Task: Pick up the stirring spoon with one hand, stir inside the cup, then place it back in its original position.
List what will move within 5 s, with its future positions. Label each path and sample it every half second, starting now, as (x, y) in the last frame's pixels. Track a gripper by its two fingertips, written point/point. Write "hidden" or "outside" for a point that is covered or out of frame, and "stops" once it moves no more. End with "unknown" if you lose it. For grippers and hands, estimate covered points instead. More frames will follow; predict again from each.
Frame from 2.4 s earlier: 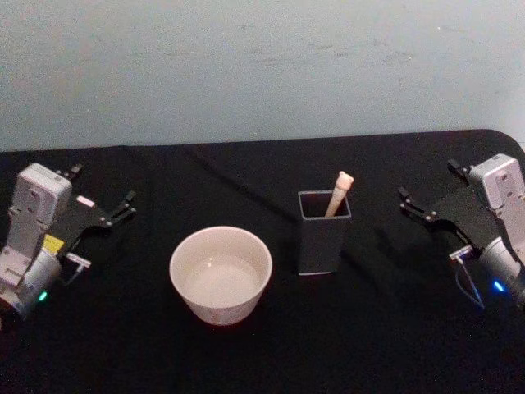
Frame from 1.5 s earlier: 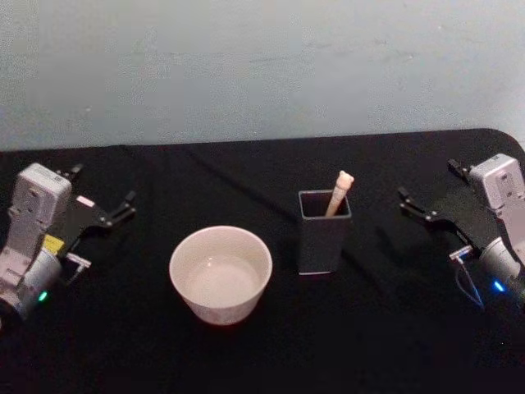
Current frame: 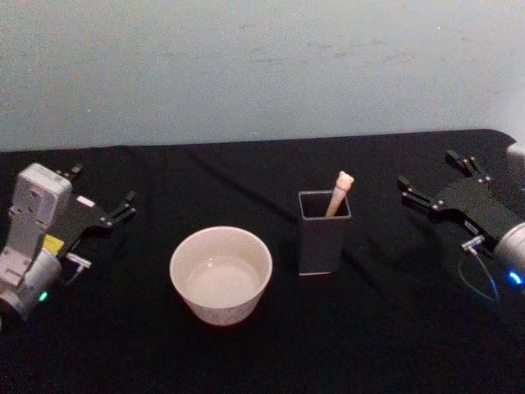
robot's right gripper: (404, 180)/(450, 155) (378, 213)/(419, 184) (345, 209)/(384, 180) (327, 192)/(365, 169) (325, 191)/(361, 172) (324, 192)/(360, 173) (324, 192)/(360, 173) (325, 191)/(359, 173) (332, 187)/(351, 177) (339, 184)/(347, 180) (339, 184)/(347, 180)

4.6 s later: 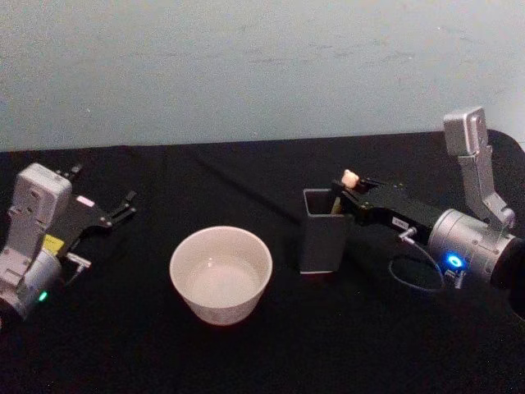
metal spoon with cream bear handle: (334, 215) (334, 215) (333, 213) (335, 200) (347, 172) (346, 149) (309, 157) (269, 200) (249, 242) (229, 256) (217, 258)
robot's right gripper: (339, 184)/(347, 180) (339, 184)/(347, 180) (337, 183)/(345, 178) (341, 167)/(349, 163) (359, 136)/(367, 133) (369, 104)/(377, 102) (322, 111)/(330, 108) (271, 159)/(278, 153) (244, 207)/(250, 199) (218, 235)/(224, 225) (201, 225)/(208, 216)

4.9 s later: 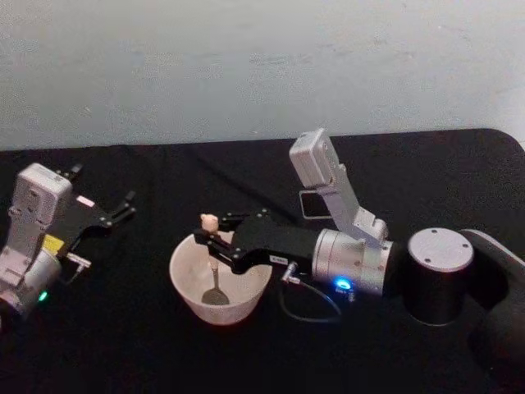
metal spoon with cream bear handle: (213, 262) (231, 244) (250, 242) (226, 259) (206, 253) (219, 230) (239, 239) (235, 245) (219, 235) (220, 232) (244, 240)
robot's right gripper: (201, 230)/(207, 221) (217, 200)/(224, 193) (243, 206)/(250, 199) (230, 234)/(237, 225) (193, 226)/(200, 217) (204, 191)/(211, 184) (241, 206)/(248, 199) (229, 236)/(236, 227) (201, 218)/(209, 210) (221, 187)/(229, 181) (246, 204)/(253, 196)

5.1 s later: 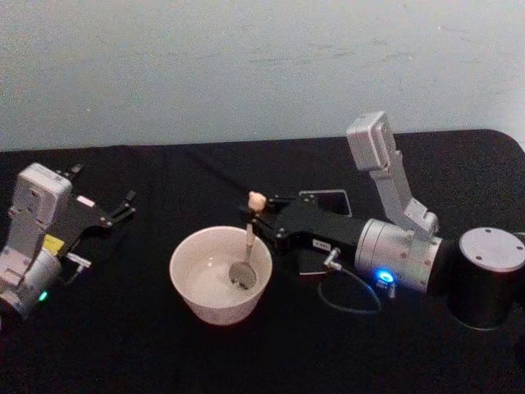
metal spoon with cream bear handle: (249, 241) (225, 252) (230, 226) (243, 203) (257, 181) (295, 153) (332, 144) (356, 151) (345, 173) (339, 196) (335, 207)
robot's right gripper: (246, 210)/(253, 202) (220, 219)/(227, 211) (227, 193)/(236, 186) (240, 193)/(249, 187) (262, 147)/(271, 144) (308, 103)/(316, 102) (364, 96)/(372, 96) (372, 112)/(380, 112) (355, 137)/(364, 136) (346, 161)/(355, 159) (342, 176)/(351, 173)

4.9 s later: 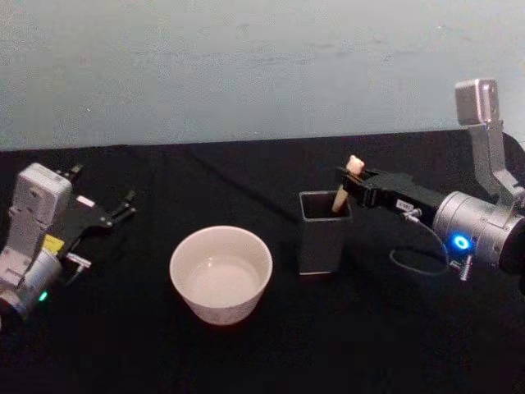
robot's right gripper: (343, 173)/(352, 171) (342, 178)/(351, 176) (342, 178)/(351, 176) (334, 179)/(355, 173) (326, 181)/(364, 171) (341, 131)/(384, 122) (371, 147)/(420, 132) (370, 206)/(417, 188) stops

